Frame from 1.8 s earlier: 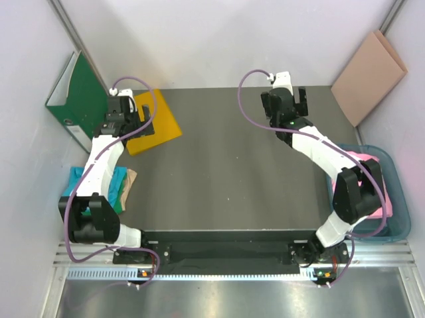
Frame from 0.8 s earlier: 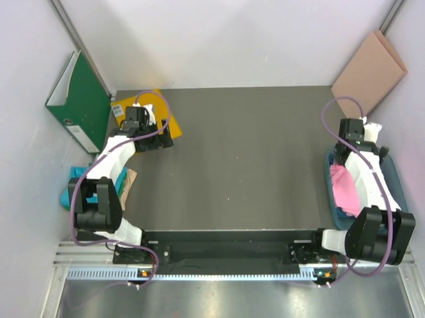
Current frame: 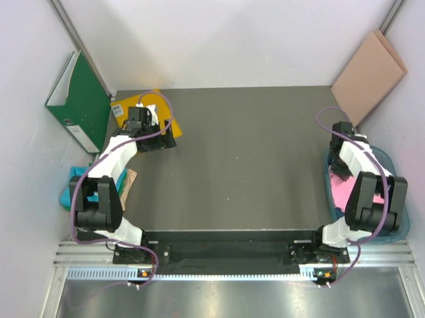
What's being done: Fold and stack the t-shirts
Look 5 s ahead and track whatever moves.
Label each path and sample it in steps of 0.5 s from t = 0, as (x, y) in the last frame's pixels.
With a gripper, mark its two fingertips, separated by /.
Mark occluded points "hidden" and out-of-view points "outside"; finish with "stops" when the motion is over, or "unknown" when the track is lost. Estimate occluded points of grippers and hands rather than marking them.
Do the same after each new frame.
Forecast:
pink t-shirt: (360, 185) (359, 185) (359, 184) (359, 184) (359, 184) (356, 182) (331, 153) (289, 135) (231, 158) (239, 158) (256, 156)
robot's left gripper: (156, 149)/(176, 145) (159, 150)/(179, 147) (162, 148)/(182, 146) (162, 149)/(182, 146) (164, 150)/(183, 147) (164, 151)/(183, 148) (165, 151)/(184, 148) (164, 150)/(184, 148) (161, 145)/(181, 143) (158, 146)/(178, 143) (170, 146)/(190, 144)
robot's right gripper: (348, 179)/(348, 179) (371, 145)/(371, 145) (345, 124)/(372, 135) (330, 161)/(355, 168) (335, 177)/(359, 184) (352, 177)/(352, 177) (388, 114)/(388, 114) (273, 108)/(273, 108) (193, 156)/(193, 156) (261, 103)/(261, 103) (276, 139)/(299, 140)

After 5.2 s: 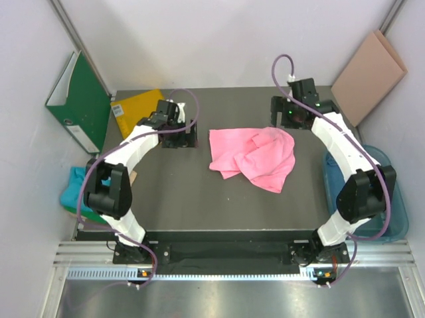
pink t-shirt: (256, 156) (256, 156) (256, 156) (256, 156) (253, 155) (252, 153) (263, 152) (266, 152) (268, 152) (268, 153) (267, 155)
robot's left gripper: (178, 147)/(198, 146) (181, 148)/(200, 148) (180, 150)/(199, 150) (178, 150)/(198, 151) (175, 148)/(195, 149) (172, 144)/(193, 144) (184, 148)/(203, 147) (203, 162)/(219, 159) (212, 166)/(212, 166) (210, 153)/(210, 153) (201, 161)/(218, 159)
robot's right gripper: (270, 125)/(292, 126) (221, 169)/(239, 156) (233, 170)/(249, 156) (246, 166)/(247, 165) (249, 158)/(249, 158) (253, 123)/(253, 123) (337, 127)/(338, 127) (341, 124)/(353, 123) (339, 119)/(364, 120) (338, 117)/(364, 119) (335, 115)/(363, 117)

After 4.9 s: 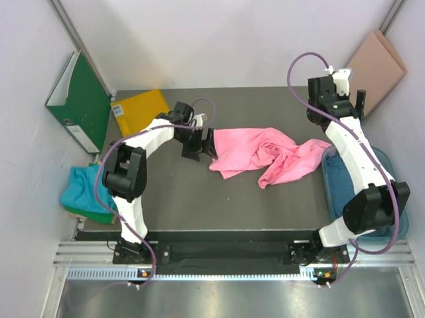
pink t-shirt: (267, 155) (267, 155) (267, 155) (267, 155) (262, 152) (241, 148) (234, 147) stops
robot's left gripper: (200, 160)/(217, 158) (205, 170)/(220, 166) (211, 172)/(221, 169) (214, 165)/(214, 165) (206, 127)/(206, 127) (182, 112)/(182, 112) stops
robot's right gripper: (336, 115)/(363, 117) (333, 115)/(360, 117) (330, 115)/(357, 117) (316, 120)/(342, 121) (283, 136)/(308, 135) (276, 150)/(298, 149) (262, 149)/(283, 148) (263, 152)/(283, 151) (266, 151)/(286, 150) (270, 148)/(290, 148) (272, 144)/(291, 145)

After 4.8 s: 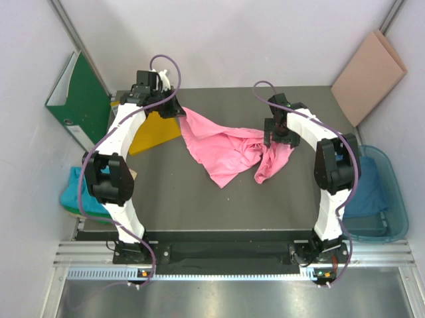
pink t-shirt: (234, 147) (233, 146) (232, 144) (231, 143) (231, 141) (228, 142) (227, 140) (229, 138) (229, 138) (229, 138) (233, 137)
robot's left gripper: (185, 114)/(185, 114) (185, 114)/(185, 114) (185, 115)/(185, 115) (167, 109)/(167, 109) (152, 104)/(152, 104) (157, 106)/(157, 106) (171, 83)/(171, 83) (157, 102)/(166, 88) (179, 148)/(193, 138) (182, 159)/(196, 151) (192, 153)/(192, 153)
robot's right gripper: (272, 147)/(291, 147) (271, 140)/(290, 141) (281, 143)/(281, 143) (303, 133)/(303, 133) (325, 139)/(325, 139) (315, 138)/(340, 140) (310, 130)/(335, 133) (304, 129)/(329, 133) (290, 132)/(314, 133) stops

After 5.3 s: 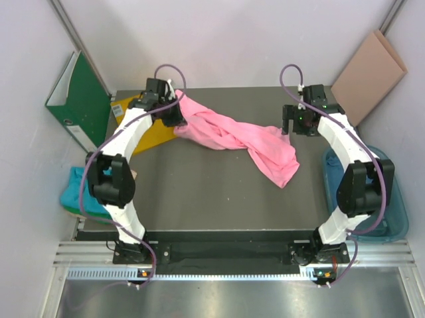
pink t-shirt: (238, 136) (229, 151) (220, 160) (216, 163) (216, 163) (216, 163) (215, 163) (211, 159) (203, 147) stops
robot's left gripper: (186, 124)/(186, 124) (178, 159)/(178, 159) (159, 184)/(182, 179) (164, 155)/(182, 145) (173, 153)/(184, 138) (170, 153)/(180, 140) (175, 146)/(177, 145) (169, 120)/(169, 120) (159, 84)/(159, 84) (161, 89)/(161, 89) (161, 90)/(161, 90)
robot's right gripper: (284, 133)/(306, 134) (270, 138)/(291, 141) (265, 135)/(285, 138) (265, 136)/(284, 139) (265, 139)/(285, 142) (266, 140)/(285, 143) (266, 140)/(286, 143) (266, 140)/(286, 143) (265, 138)/(284, 142) (257, 136)/(270, 140) (258, 139)/(258, 139)

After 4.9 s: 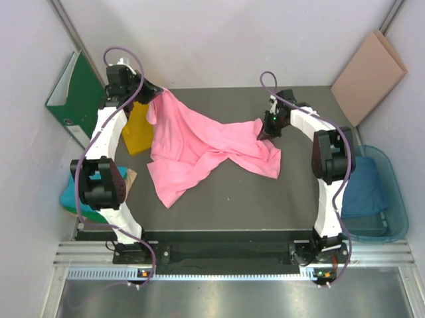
pink t-shirt: (203, 146) (210, 139) (215, 136) (209, 148) (215, 157) stops
robot's left gripper: (161, 90)/(161, 90) (161, 90)/(161, 90) (157, 91)/(157, 91) (151, 108)/(151, 108) (156, 136)/(156, 136) (159, 144)/(159, 144) (160, 146)/(160, 146) stops
robot's right gripper: (258, 139)/(258, 139) (270, 109)/(270, 109) (290, 84)/(290, 84) (289, 145)/(289, 145) (275, 176)/(290, 182) (266, 165)/(279, 170) (261, 148)/(274, 151) (262, 150)/(274, 154) (262, 156)/(274, 159) (259, 158)/(269, 161) (259, 152)/(267, 154)

